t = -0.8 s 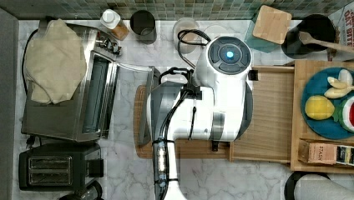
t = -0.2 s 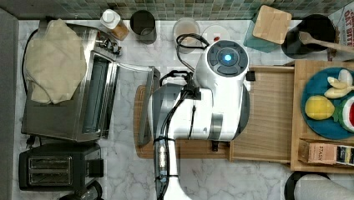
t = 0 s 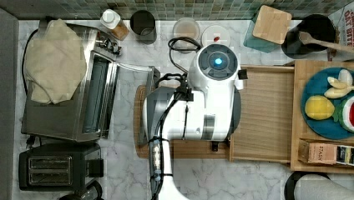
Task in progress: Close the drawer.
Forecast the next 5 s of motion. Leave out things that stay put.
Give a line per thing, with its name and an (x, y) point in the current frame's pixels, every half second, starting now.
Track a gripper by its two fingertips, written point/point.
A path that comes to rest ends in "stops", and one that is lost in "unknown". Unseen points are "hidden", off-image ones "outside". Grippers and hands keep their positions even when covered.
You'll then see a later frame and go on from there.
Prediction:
wooden drawer with black handle: (261, 113) (261, 113) (261, 113) (261, 113) (262, 113) (265, 113) (277, 114) (297, 114) (315, 115) stops
gripper: (199, 97)/(195, 94) (190, 94)/(185, 92) (193, 109)/(188, 108) (198, 109)/(193, 108) (208, 104)/(204, 104) (216, 108)/(211, 108) (228, 110)/(223, 111) (256, 112)/(252, 113) (274, 113)/(270, 113) stops

